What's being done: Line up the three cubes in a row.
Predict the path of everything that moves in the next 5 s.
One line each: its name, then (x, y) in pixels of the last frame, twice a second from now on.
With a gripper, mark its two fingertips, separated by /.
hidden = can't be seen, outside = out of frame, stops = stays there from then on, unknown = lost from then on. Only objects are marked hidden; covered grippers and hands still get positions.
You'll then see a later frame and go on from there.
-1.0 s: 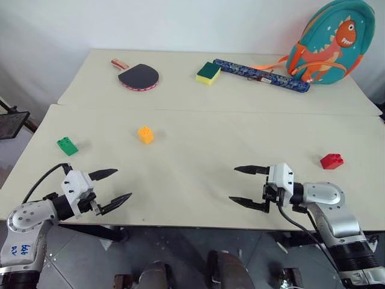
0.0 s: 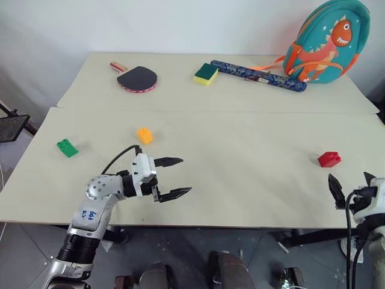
red cube block: (330, 160) (321, 157) (309, 154) (229, 172) (225, 174) stops
green cube block: (69, 146) (69, 146) (69, 146) (69, 146) (69, 146) (69, 146) (69, 146) (69, 146) (117, 157) (176, 170) (194, 173)
left gripper: (183, 160)/(192, 188) (181, 162)/(189, 189) (177, 162)/(185, 190) (162, 167)/(171, 194) (141, 163)/(155, 186) (37, 193)/(67, 192) (34, 174)/(62, 167) (59, 142)/(77, 135) (112, 153)/(122, 154) (176, 162)/(179, 173) (198, 164)/(197, 180)
right gripper: (365, 172)/(330, 174) (342, 158)/(317, 161) (314, 152)/(300, 156) (229, 165)/(227, 179) (222, 162)/(223, 185) (233, 151)/(232, 180) (235, 150)/(233, 181) (233, 151)/(232, 181) (244, 154)/(240, 184) (258, 157)/(251, 185) (258, 158)/(250, 188)

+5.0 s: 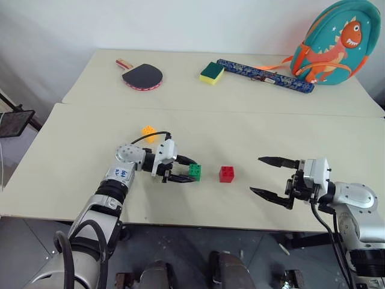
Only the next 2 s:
yellow cube block: (147, 135) (147, 135) (147, 137) (148, 142) (150, 146)
left gripper: (198, 164)/(197, 180) (117, 153)/(132, 169) (96, 158)/(114, 170) (120, 149)/(134, 160) (144, 140)/(153, 151)
right gripper: (258, 158)/(250, 188) (249, 146)/(239, 176) (245, 143)/(236, 173) (246, 146)/(237, 176) (247, 150)/(237, 180)

